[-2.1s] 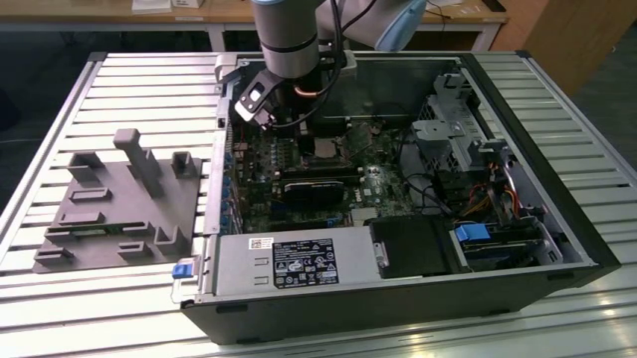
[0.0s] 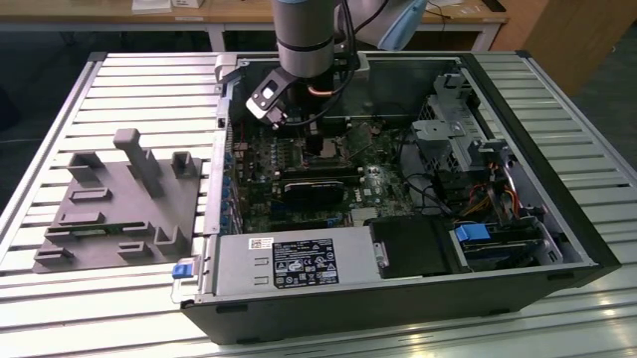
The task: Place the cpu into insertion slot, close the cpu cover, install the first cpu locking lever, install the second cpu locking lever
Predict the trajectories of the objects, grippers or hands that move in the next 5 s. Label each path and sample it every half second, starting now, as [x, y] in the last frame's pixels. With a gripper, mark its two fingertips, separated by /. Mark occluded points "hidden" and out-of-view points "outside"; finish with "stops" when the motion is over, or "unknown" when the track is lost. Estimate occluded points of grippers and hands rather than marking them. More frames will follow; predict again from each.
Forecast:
metal cpu locking lever: [307, 126] [309, 127] [312, 129] [314, 130] [315, 131] [315, 132] stops

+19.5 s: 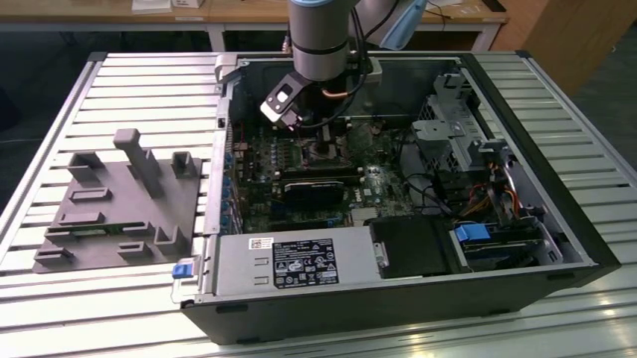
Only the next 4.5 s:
gripper: [323, 154]/[323, 154] [323, 152]/[323, 152] [324, 148]/[324, 148] [324, 144]/[324, 143] stops

